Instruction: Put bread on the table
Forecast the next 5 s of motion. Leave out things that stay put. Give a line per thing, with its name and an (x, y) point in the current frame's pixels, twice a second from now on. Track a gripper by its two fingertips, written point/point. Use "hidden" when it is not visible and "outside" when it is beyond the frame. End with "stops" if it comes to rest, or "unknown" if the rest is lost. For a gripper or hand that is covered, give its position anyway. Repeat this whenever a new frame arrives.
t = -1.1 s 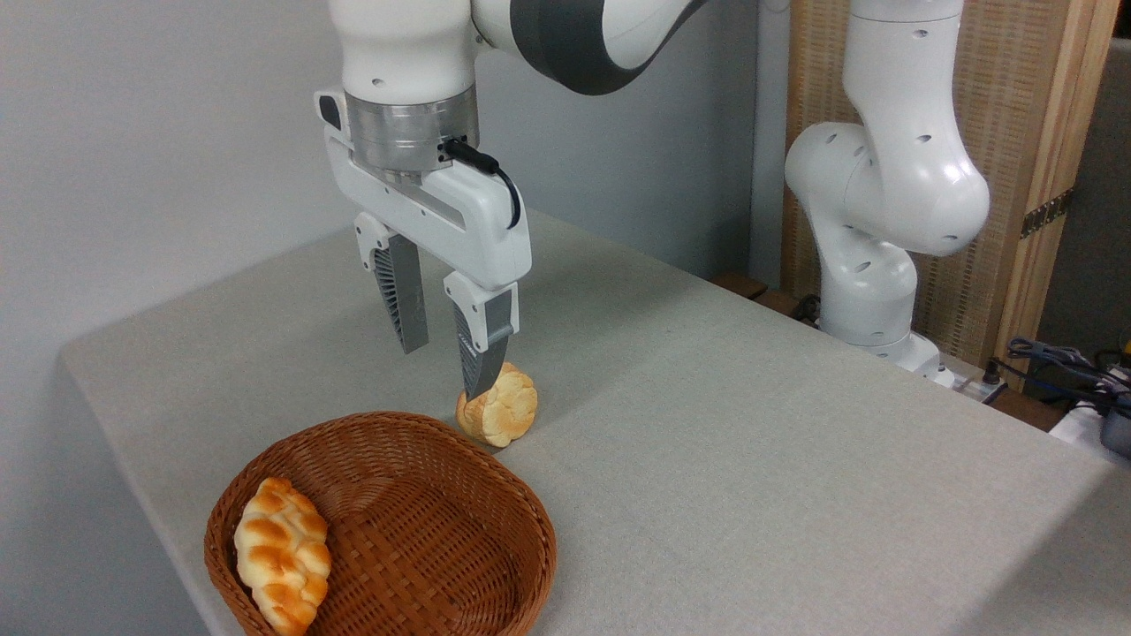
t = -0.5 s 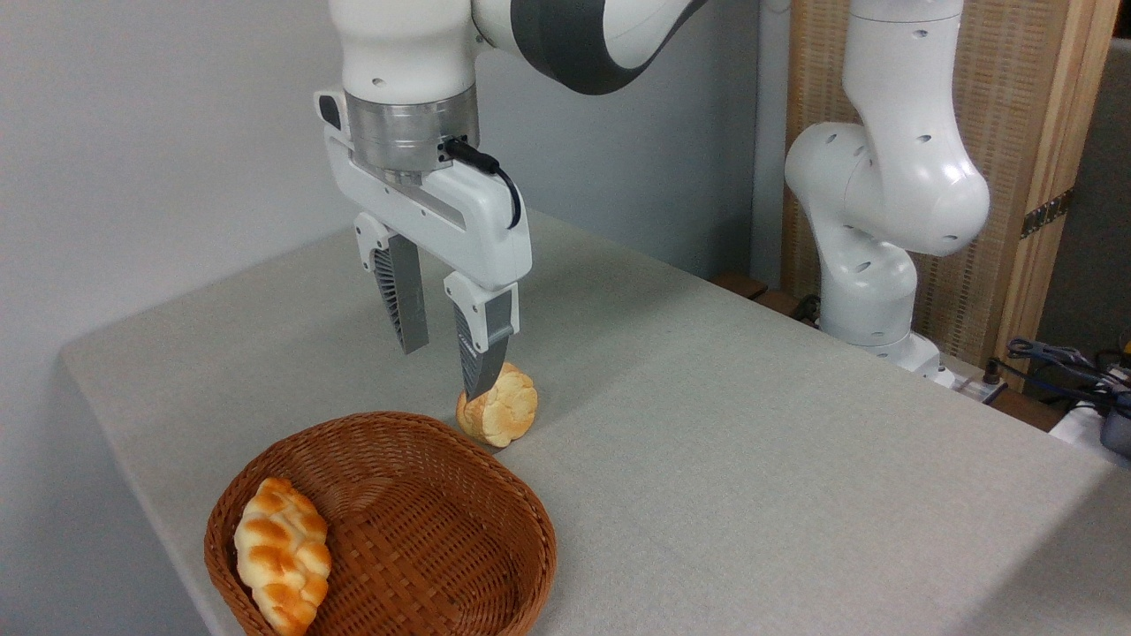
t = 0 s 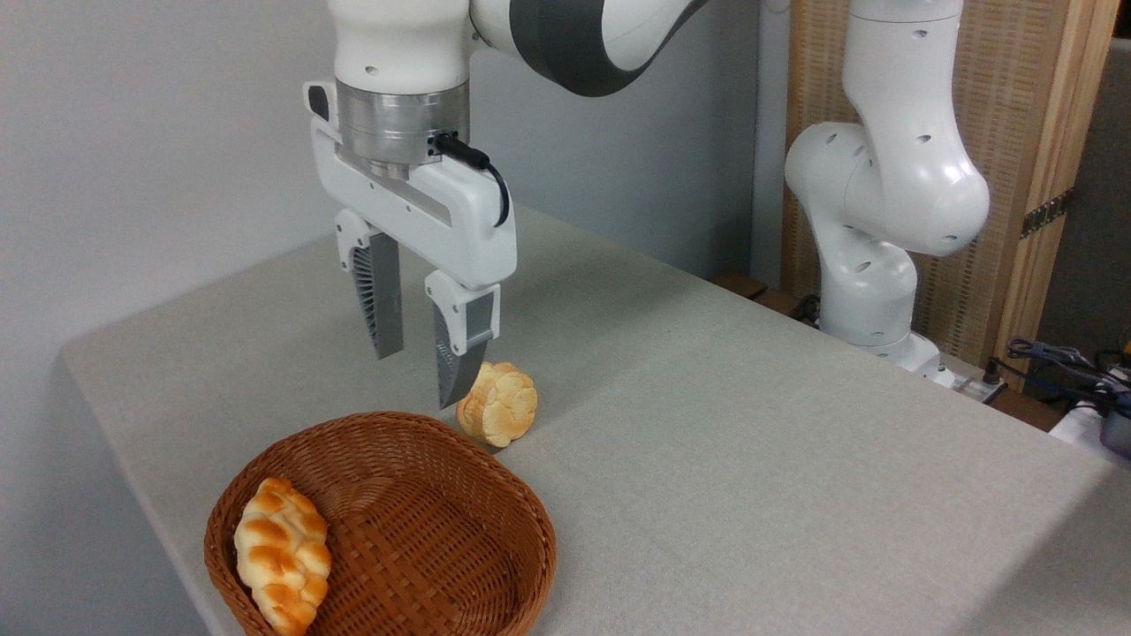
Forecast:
braided golden bread loaf: (283, 555) (283, 555) (283, 555) (287, 554) (297, 554) (307, 553) (308, 553) (306, 553) (306, 554) (306, 545) (335, 491)
robot gripper: (387, 355)/(447, 406) (316, 419)/(381, 474) (272, 472)/(357, 517) (264, 504)/(371, 530) (271, 521)/(378, 545) (278, 539)/(386, 559) (277, 542)/(371, 561) (274, 542)/(352, 560) (279, 542)/(342, 558) (288, 526)/(324, 539) (314, 465)/(350, 480)

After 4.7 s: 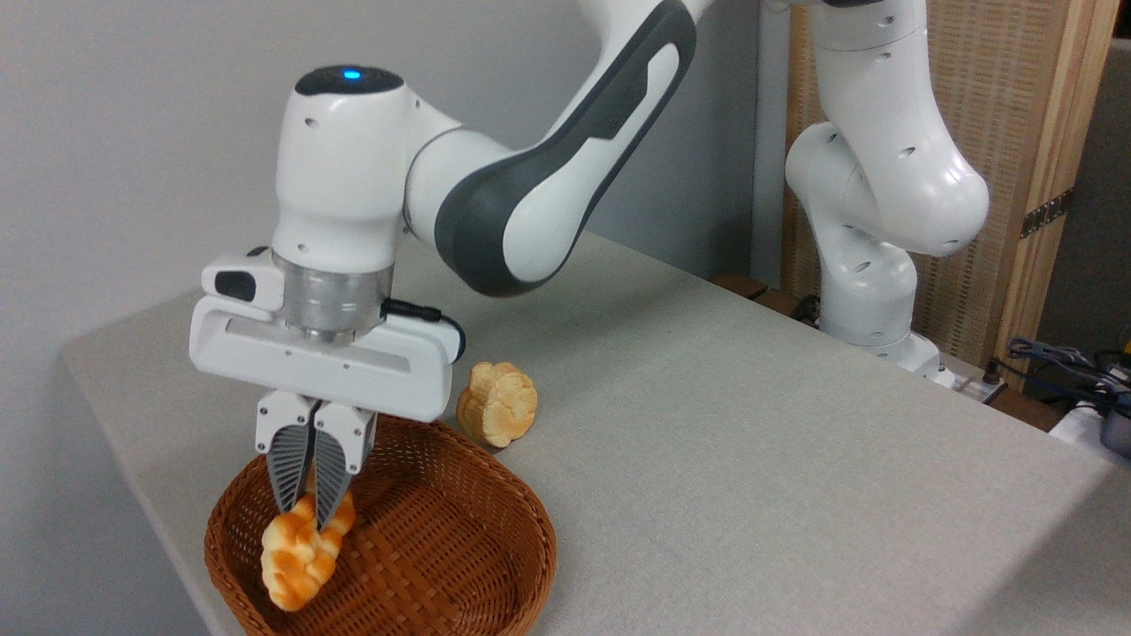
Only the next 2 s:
braided golden bread loaf: (306, 539) (355, 459) (488, 385) (523, 414) (551, 436)
robot gripper: (286, 516)/(320, 530) (332, 431)/(369, 447) (463, 359)/(495, 376) (488, 359)/(534, 386) (507, 359)/(565, 394)

